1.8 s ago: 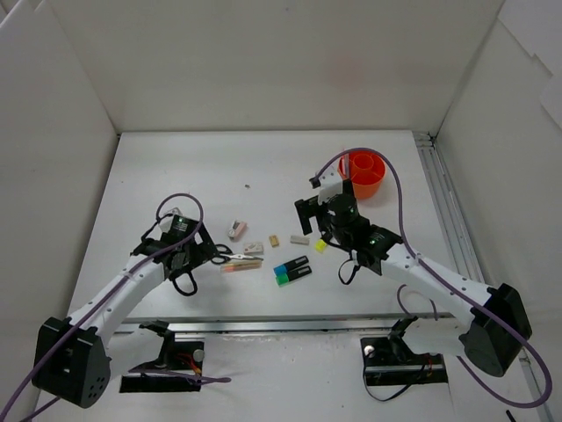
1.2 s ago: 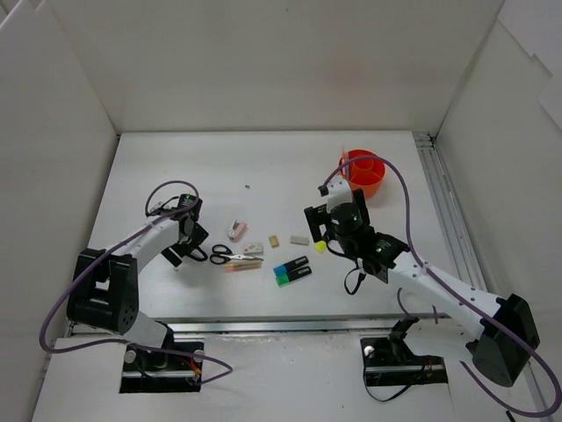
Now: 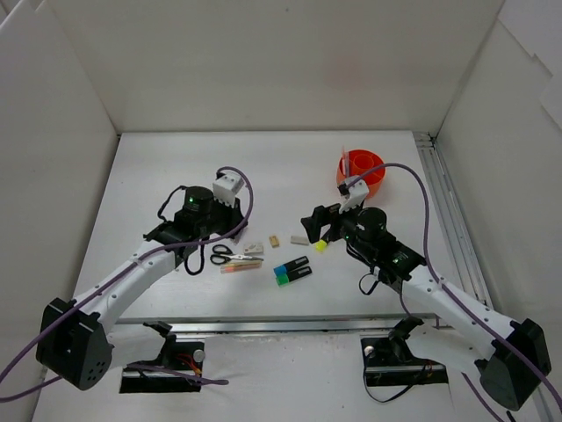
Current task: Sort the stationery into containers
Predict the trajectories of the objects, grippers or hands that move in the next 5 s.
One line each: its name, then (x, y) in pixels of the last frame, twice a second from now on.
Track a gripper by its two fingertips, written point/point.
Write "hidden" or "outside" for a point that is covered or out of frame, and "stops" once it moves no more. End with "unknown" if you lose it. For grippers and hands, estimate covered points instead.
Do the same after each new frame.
pale purple pen: (241, 230) hidden hidden hidden (326, 174) hidden hidden hidden (346, 163) stops
robot's left gripper: (246, 221)/(246, 221) (268, 226)/(268, 227) (272, 224)/(272, 224) (276, 219)/(276, 219) (255, 207)/(281, 222) (211, 230)/(239, 231) (206, 239)/(234, 235) (206, 265)/(232, 253) (209, 283)/(233, 265) (225, 273)/(237, 262) (230, 275)/(237, 267)
robot's right gripper: (301, 221)/(328, 211) (278, 217)/(299, 219) (268, 212)/(285, 215) (273, 211)/(273, 211) (304, 180)/(306, 180) (348, 139)/(350, 139) (338, 157)/(348, 155) (333, 152)/(362, 150) (347, 172)/(378, 177) (342, 181)/(374, 181) (346, 181)/(379, 181)

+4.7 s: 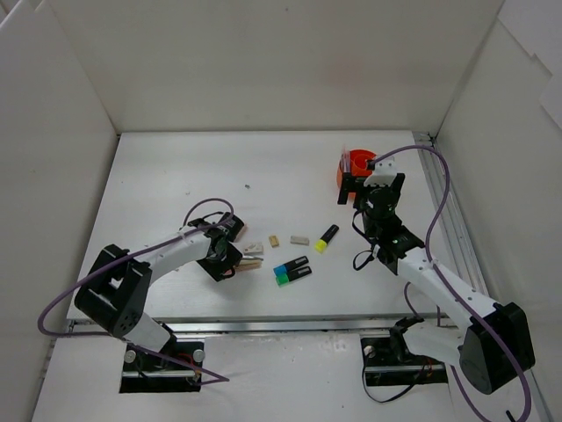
slim orange pen: (241, 268) (239, 279) (241, 276) (248, 240) (260, 229) (267, 226) (304, 187) hidden hidden hidden (350, 160)
robot's left gripper: (227, 276)/(236, 268) (232, 272)/(232, 271) (235, 267)/(236, 267) (245, 221)/(246, 221) (258, 212)/(259, 212) (259, 211)/(261, 210) (206, 214)/(233, 201) (191, 238)/(218, 222) (196, 244)/(222, 229) (198, 247)/(224, 232) (205, 256)/(231, 240)
robot's right gripper: (346, 181)/(378, 182) (347, 181)/(380, 182) (335, 193)/(365, 189) (295, 237)/(310, 218) (259, 238)/(271, 225) (253, 227)/(254, 227) (300, 185)/(301, 184) (336, 153)/(337, 152) (341, 155)/(343, 155) (338, 162)/(347, 158) (339, 141)/(359, 136)

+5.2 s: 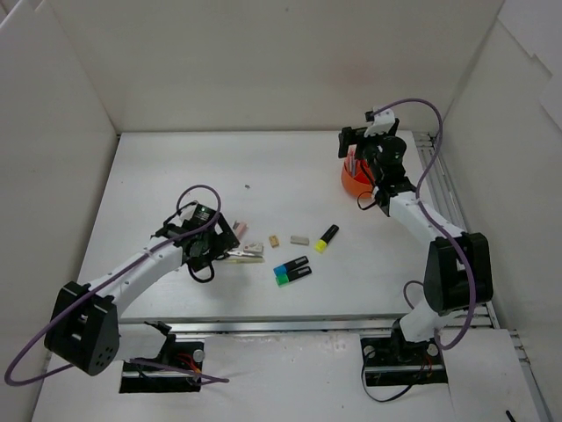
slim yellow pen: (243, 261) (243, 261) (242, 264) (241, 273) (247, 263) (255, 235) (260, 225) (264, 226) (294, 194) (334, 148) (345, 148)
robot's left gripper: (212, 262)/(236, 246) (220, 282)/(238, 263) (224, 278)/(235, 260) (230, 271)/(231, 270) (242, 251)/(243, 250) (249, 216)/(250, 216) (256, 208)/(256, 207) (260, 210)/(261, 210) (241, 211)/(267, 200) (204, 226)/(229, 212) (207, 232)/(232, 217)
robot's right gripper: (340, 134)/(370, 129) (371, 144)/(402, 155) (373, 154)/(405, 166) (372, 157)/(405, 168) (340, 176)/(373, 174) (291, 217)/(310, 205) (258, 234)/(272, 222) (255, 222)/(256, 222) (278, 199)/(279, 198) (331, 138)/(332, 138) (340, 151)/(341, 150)

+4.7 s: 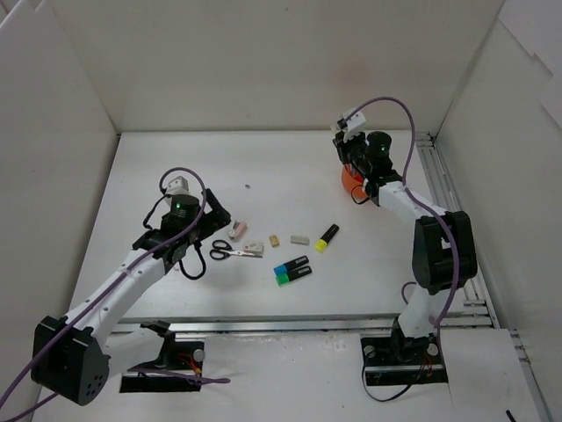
slim yellow pen: (338, 141) (348, 152) (346, 155) (347, 156) (349, 159) (349, 161) (348, 159) (348, 159) hidden (348, 159) (348, 159)
robot's left gripper: (203, 229)/(228, 215) (208, 231)/(232, 216) (204, 233)/(229, 217) (199, 237)/(223, 220) (196, 244)/(221, 226) (205, 247)/(232, 234) (200, 255)/(227, 243) (199, 259)/(226, 249) (195, 259)/(222, 250) (176, 263)/(205, 252) (174, 269)/(203, 256)
robot's right gripper: (334, 139)/(335, 139) (344, 150)/(345, 149) (340, 153)/(342, 152) (337, 160)/(347, 154) (351, 144)/(365, 139) (330, 136)/(358, 130) (311, 210)/(340, 201) (321, 232)/(350, 235) (312, 203)/(325, 175) (323, 233)/(311, 208) (331, 248)/(320, 226)

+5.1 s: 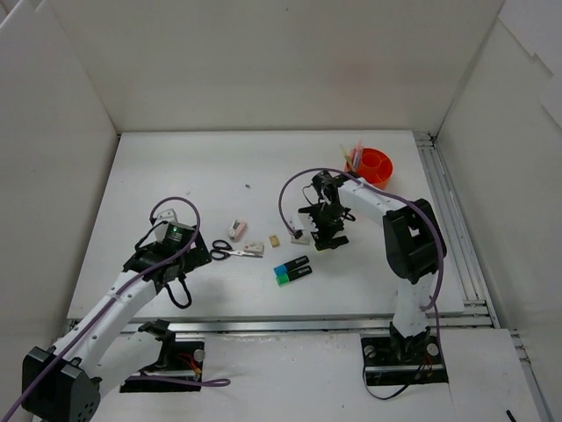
yellow-capped black highlighter: hidden (326, 228) (328, 179) hidden hidden hidden hidden hidden (362, 173) stops
robot's left gripper: (174, 269)/(203, 256) (174, 270)/(203, 256) (169, 266)/(197, 250) (168, 262)/(196, 247) (180, 255)/(209, 243) (186, 253)/(214, 243) (185, 252)/(213, 241) (181, 253)/(209, 243) (184, 259)/(212, 250) (185, 263)/(213, 254) (187, 264)/(215, 256)
robot's right gripper: (331, 249)/(320, 227) (321, 244)/(320, 241) (314, 204)/(314, 198) (349, 140)/(355, 140) (365, 143)/(371, 144) (367, 153)/(373, 154) (356, 157)/(376, 162) (299, 161)/(324, 140) (287, 293)/(295, 265) stops

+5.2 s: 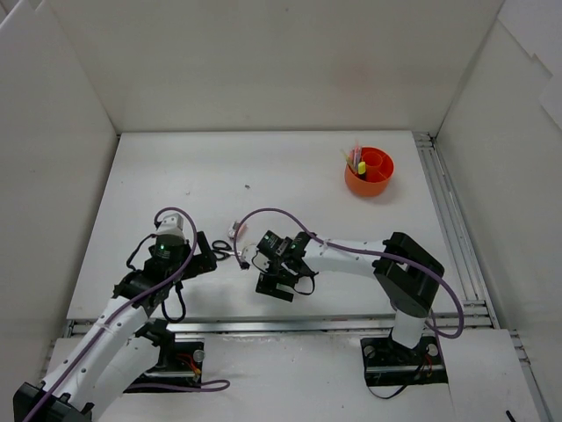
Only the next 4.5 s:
green-capped black highlighter: hidden hidden (305, 287) (306, 288) hidden hidden hidden hidden hidden (369, 178)
robot's left gripper: (186, 264)/(215, 256) (181, 263)/(210, 255) (180, 264)/(209, 255) (179, 263)/(208, 254) (179, 254)/(208, 245) (178, 248)/(207, 238) (179, 245)/(209, 236) (179, 242)/(208, 233) (174, 246)/(203, 235) (174, 255)/(202, 243)
robot's right gripper: (284, 297)/(290, 271) (284, 298)/(287, 281) (288, 294)/(290, 281) (292, 287)/(293, 282) (325, 186)/(331, 183) (372, 151)/(378, 152) (369, 148)/(375, 149) (351, 154)/(380, 159) (287, 161)/(306, 134) (288, 256)/(279, 226)

